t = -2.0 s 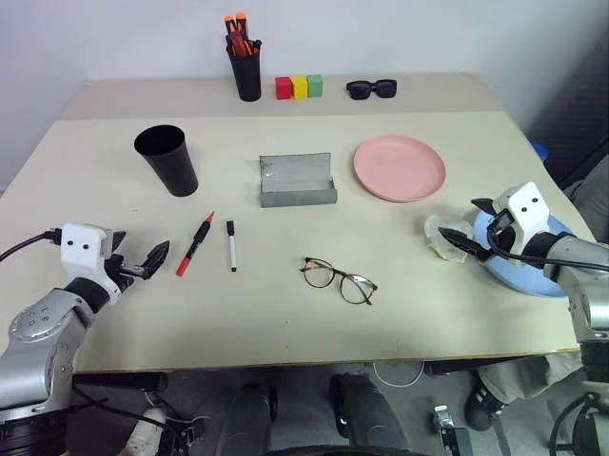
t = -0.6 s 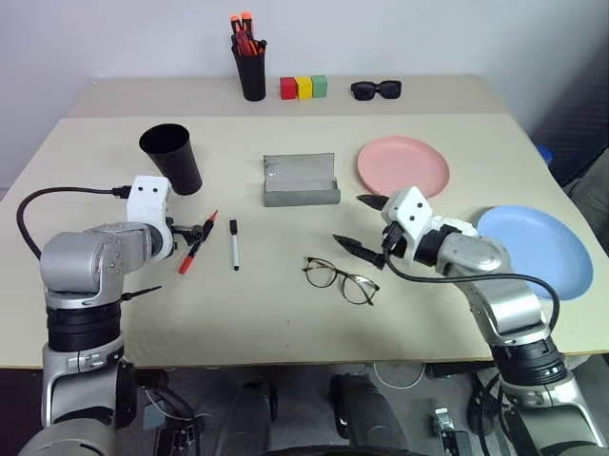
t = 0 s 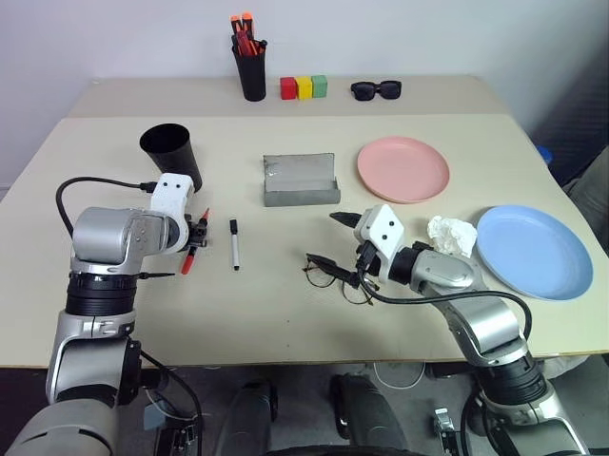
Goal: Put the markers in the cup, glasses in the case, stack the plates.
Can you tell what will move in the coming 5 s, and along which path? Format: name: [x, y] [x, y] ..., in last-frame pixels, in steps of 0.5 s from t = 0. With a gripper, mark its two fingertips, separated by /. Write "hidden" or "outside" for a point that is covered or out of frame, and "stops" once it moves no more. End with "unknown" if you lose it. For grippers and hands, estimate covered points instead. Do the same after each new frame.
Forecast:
red and black marker: [196, 241] [185, 197] [158, 105] [129, 86] hidden hidden hidden [172, 146] hidden hidden hidden
white marker with black cap: [235, 244] [235, 244] [235, 244] [235, 244] [235, 244] [235, 244] [235, 244] [235, 236] [171, 92] [157, 105] hidden
left gripper: [192, 237]/[202, 238] [181, 186]/[190, 188] [149, 88]/[159, 89] [117, 74]/[133, 73] [119, 100]/[167, 88] [144, 102]/[199, 96] [186, 176]/[220, 173] [228, 229]/[237, 229] [162, 72]/[171, 70] [148, 88]/[157, 87] [122, 112]/[164, 96]
right gripper: [305, 254]/[329, 215] [291, 258]/[314, 219] [278, 201]/[312, 167] [269, 195]/[306, 165] [269, 198]/[306, 169] [291, 197]/[326, 166] [307, 220]/[335, 185] [318, 239]/[341, 200] [285, 215]/[314, 176] [263, 202]/[295, 165] [264, 203]/[296, 166]

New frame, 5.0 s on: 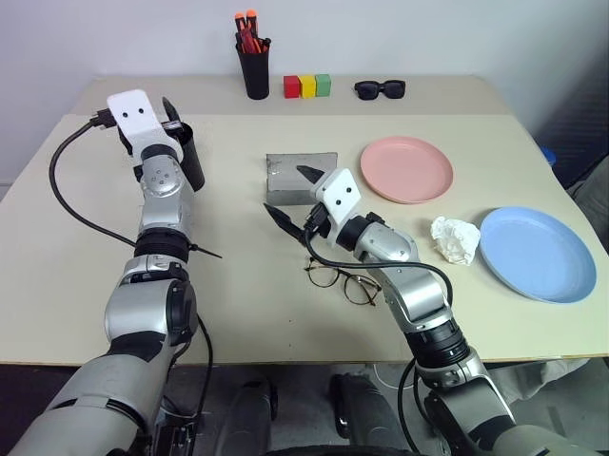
gray glasses case: [302, 180] [302, 180] [299, 177] [296, 172] [274, 219] [269, 239] [268, 241] stops
round-framed eyeglasses: [342, 280] [342, 280] [342, 280] [342, 280] [345, 280] [347, 282] [348, 281] [324, 264] [263, 228] [262, 243] [267, 247]
left gripper: [122, 112]/[164, 96] [249, 146]/[277, 162] [288, 176]/[305, 192] [298, 195]/[303, 199] [265, 238]/[269, 245] [265, 236]/[266, 263] [260, 233]/[263, 265] [236, 239]/[247, 269] [190, 250]/[209, 275] [186, 246]/[207, 270] [233, 197]/[239, 203]
right gripper: [264, 203]/[296, 166] [314, 232]/[339, 194] [346, 249]/[370, 209] [365, 262]/[391, 224] [350, 277]/[368, 237] [339, 286]/[355, 247] [344, 278]/[352, 258] [323, 256]/[325, 251] [261, 220]/[264, 215] [265, 245]/[267, 239] [267, 256]/[274, 235]

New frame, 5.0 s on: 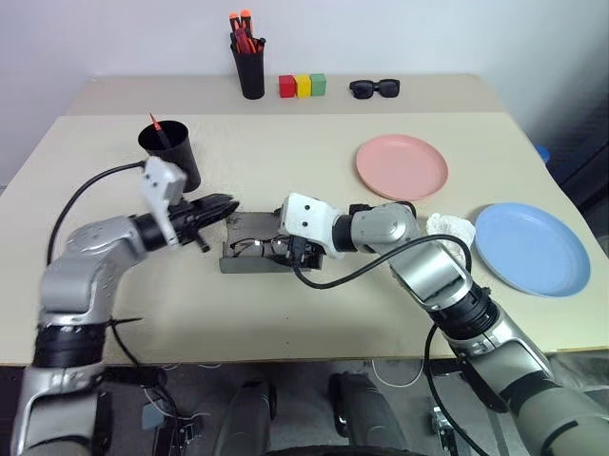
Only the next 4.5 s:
red and black marker: [163, 146] [163, 146] [163, 146] [163, 146] [164, 146] [169, 147] [174, 147] stops
gray glasses case: [265, 243] [262, 246] [251, 266] [247, 278] [245, 286] [248, 286] stops
round-framed eyeglasses: [267, 247] [264, 248] [253, 262] hidden hidden hidden hidden hidden hidden hidden
pink plate: [398, 166] [398, 166] [398, 166] [398, 166] [409, 173] [464, 206] [519, 239] [541, 249] stops
crumpled white tissue: [447, 236] [447, 236] [447, 236] [447, 236] [448, 236] [450, 237] [453, 238] [455, 238] [473, 229] [497, 216]
left gripper: [233, 197]/[239, 203] [264, 199]/[267, 203] [255, 230]/[259, 235] [265, 236]/[268, 241] [282, 243]/[286, 248] [316, 255]/[319, 260] [351, 267]/[353, 272] [360, 271]/[362, 276] stops
right gripper: [267, 256]/[274, 235] [316, 244]/[330, 203] [322, 240]/[338, 201] [359, 211]/[368, 191] [392, 199]/[396, 192] [441, 227]/[446, 219] [490, 256]/[495, 246] [471, 259]/[494, 228] [462, 238]/[478, 223] [486, 224]/[498, 214]

